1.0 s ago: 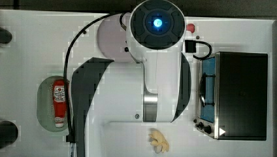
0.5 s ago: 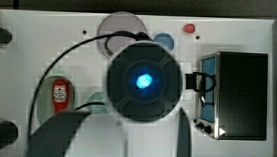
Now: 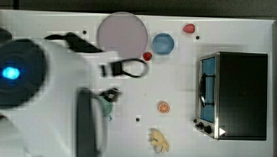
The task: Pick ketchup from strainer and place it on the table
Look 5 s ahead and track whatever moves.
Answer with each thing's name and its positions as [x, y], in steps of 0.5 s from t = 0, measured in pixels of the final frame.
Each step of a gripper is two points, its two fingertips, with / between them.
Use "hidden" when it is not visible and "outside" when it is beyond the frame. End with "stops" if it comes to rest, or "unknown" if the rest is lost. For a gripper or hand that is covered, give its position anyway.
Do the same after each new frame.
red ketchup bottle: hidden [61, 101] [61, 101] [61, 101] [61, 101] hidden hidden [55, 103] [43, 92] hidden [161, 70]
gripper: [109, 90]/[82, 74] [59, 101]/[33, 95] [42, 105]/[17, 104] [61, 105]/[40, 104] [67, 105]/[48, 105] [70, 97]/[52, 95] [66, 97]/[53, 96] [59, 102]/[45, 99] [49, 89]/[32, 86] [113, 63]/[97, 58] [182, 70]/[169, 63]

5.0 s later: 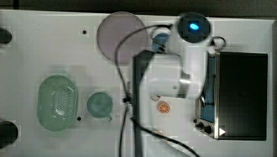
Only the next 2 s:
red ketchup bottle: [161, 70] hidden hidden hidden [141, 89]
gripper: [179, 68]/[165, 61] [178, 79]/[165, 72] [152, 90]/[140, 86] [152, 89]/[135, 83] [159, 78]/[140, 71]

